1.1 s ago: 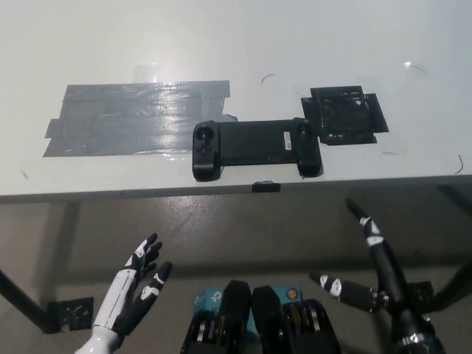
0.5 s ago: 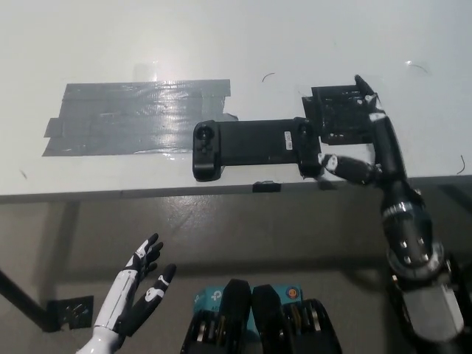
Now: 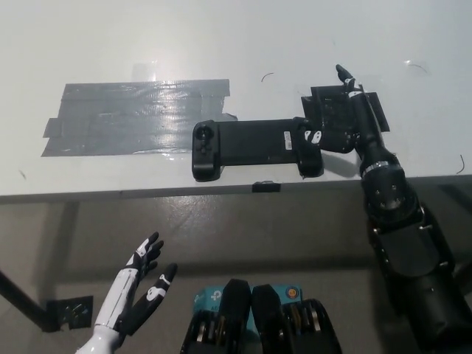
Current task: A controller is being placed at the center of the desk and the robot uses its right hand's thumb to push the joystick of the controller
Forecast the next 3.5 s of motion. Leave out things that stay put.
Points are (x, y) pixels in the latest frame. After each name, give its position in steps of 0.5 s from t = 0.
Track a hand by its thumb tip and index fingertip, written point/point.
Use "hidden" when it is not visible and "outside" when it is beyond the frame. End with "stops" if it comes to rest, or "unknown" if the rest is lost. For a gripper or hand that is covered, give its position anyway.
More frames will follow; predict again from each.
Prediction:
left robot hand: (174, 265)/(156, 233) (176, 265)/(157, 231) (176, 257)/(158, 222) (177, 250)/(160, 215) (178, 249)/(160, 214) (173, 245)/(159, 215) stops
right robot hand: (299, 133)/(338, 66) (297, 134)/(341, 80) (305, 126)/(339, 80) (315, 87)/(353, 38) (325, 130)/(377, 44) (311, 275)/(350, 198) (303, 278)/(333, 202) (304, 274)/(333, 198)

